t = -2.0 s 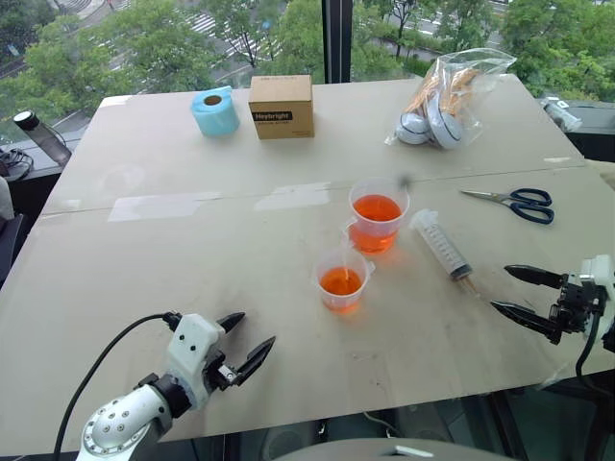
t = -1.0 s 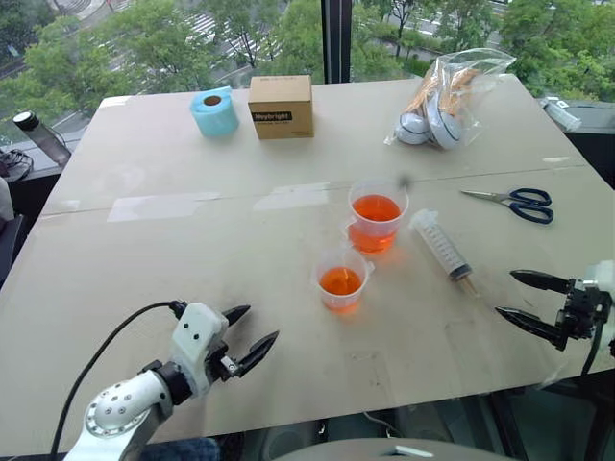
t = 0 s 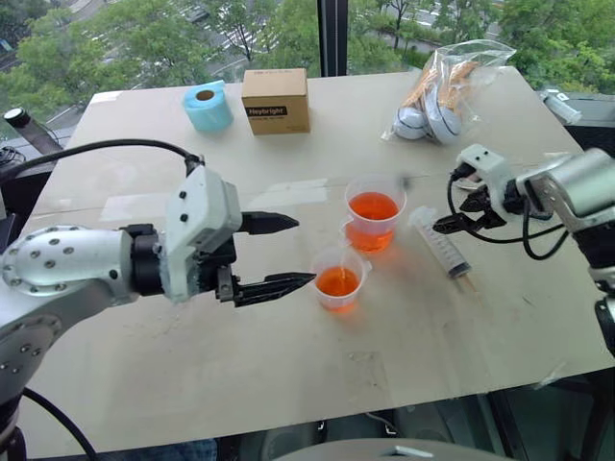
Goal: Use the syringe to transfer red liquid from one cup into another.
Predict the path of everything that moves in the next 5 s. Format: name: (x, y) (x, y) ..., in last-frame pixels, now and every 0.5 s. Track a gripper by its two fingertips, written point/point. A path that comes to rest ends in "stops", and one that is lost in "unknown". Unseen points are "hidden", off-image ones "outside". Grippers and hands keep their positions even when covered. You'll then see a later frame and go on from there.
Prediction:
clear plastic syringe: (443, 247) (443, 247) (449, 191) (455, 136) (426, 105) (394, 134) (377, 155) (370, 171) (371, 165) (371, 166) (371, 173)
left gripper: (299, 224)/(316, 276) (309, 218)/(329, 269) (297, 175)/(320, 223) (284, 132)/(311, 177) (307, 80)/(332, 124) (344, 84)/(359, 130) (371, 98)/(381, 146) (394, 113)/(401, 162) (379, 110)/(389, 142) (379, 115)/(387, 140) (380, 97)/(388, 123)
right gripper: (459, 208)/(432, 228) (431, 217)/(406, 234) (440, 162)/(420, 174) (448, 107)/(434, 113) (430, 76)/(414, 82) (401, 112)/(380, 123) (383, 134)/(360, 150) (375, 143)/(352, 163) (375, 140)/(351, 157) (375, 140)/(350, 157) (374, 150)/(351, 165)

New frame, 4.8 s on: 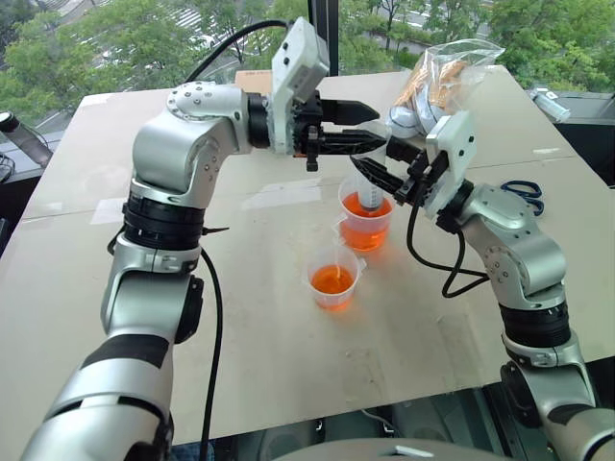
clear plastic syringe: (372, 166) (369, 183) (369, 173) (370, 168) (370, 170) (370, 172) (371, 172) (371, 173) (375, 167) stops
left gripper: (380, 116)/(387, 140) (381, 67)/(390, 97) (373, 83)/(384, 119) (373, 106)/(386, 148) (375, 128)/(381, 149) (374, 134)/(377, 143) (374, 132)/(379, 147) (375, 131)/(381, 151) (381, 123)/(388, 145) (383, 118)/(391, 141) (383, 115)/(391, 138)
right gripper: (375, 141)/(351, 157) (372, 163)/(351, 178) (373, 150)/(350, 164) (373, 145)/(350, 160) (373, 147)/(350, 162) (373, 149)/(350, 163) (373, 149)/(351, 164) (374, 150)/(352, 164) (378, 145)/(356, 159) stops

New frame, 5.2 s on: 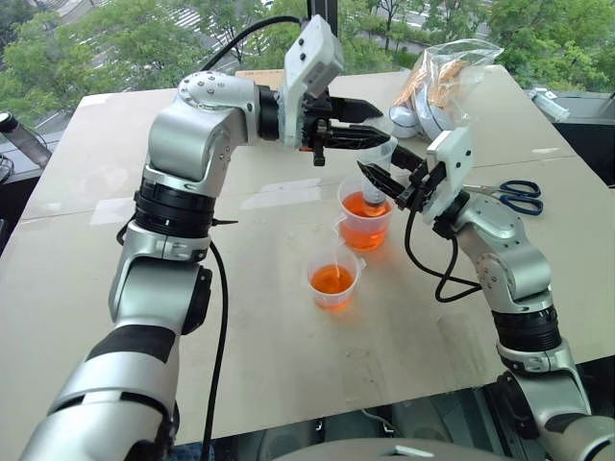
clear plastic syringe: (376, 165) (364, 177) (365, 157) (367, 137) (374, 112) (347, 189) (335, 218) (335, 215) (332, 217) (332, 226) (333, 224)
left gripper: (383, 114)/(391, 137) (375, 64)/(394, 118) (364, 41)/(387, 91) (331, 41)/(356, 88) (317, 40)/(332, 94) (331, 62)/(330, 122) (350, 85)/(338, 150) (357, 139)/(342, 197) (357, 164)/(350, 192) (354, 180)/(347, 206) (354, 178)/(348, 206)
right gripper: (380, 148)/(357, 161) (367, 163)/(346, 176) (368, 143)/(346, 154) (374, 116)/(349, 126) (383, 92)/(353, 104) (351, 166)/(325, 191) (338, 195)/(316, 226) (338, 192)/(315, 220) (335, 193)/(312, 222) (335, 198)/(312, 227) (336, 193)/(313, 220)

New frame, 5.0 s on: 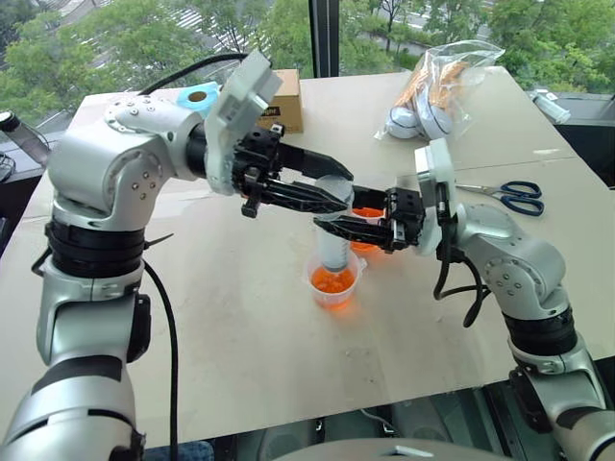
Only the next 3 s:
clear plastic syringe: (333, 224) (341, 204) (346, 186) (344, 187) (292, 156) (229, 233) (262, 243)
left gripper: (354, 178)/(348, 206) (364, 144)/(355, 196) (344, 203)/(340, 249) (349, 206)/(359, 230) (304, 180)/(319, 203) (234, 243)/(246, 255) (230, 219)/(258, 246)
right gripper: (336, 193)/(313, 220) (346, 176)/(320, 197) (354, 157)/(328, 175) (353, 157)/(327, 180) (373, 153)/(365, 197) (472, 222)/(455, 257) (489, 261)/(474, 298)

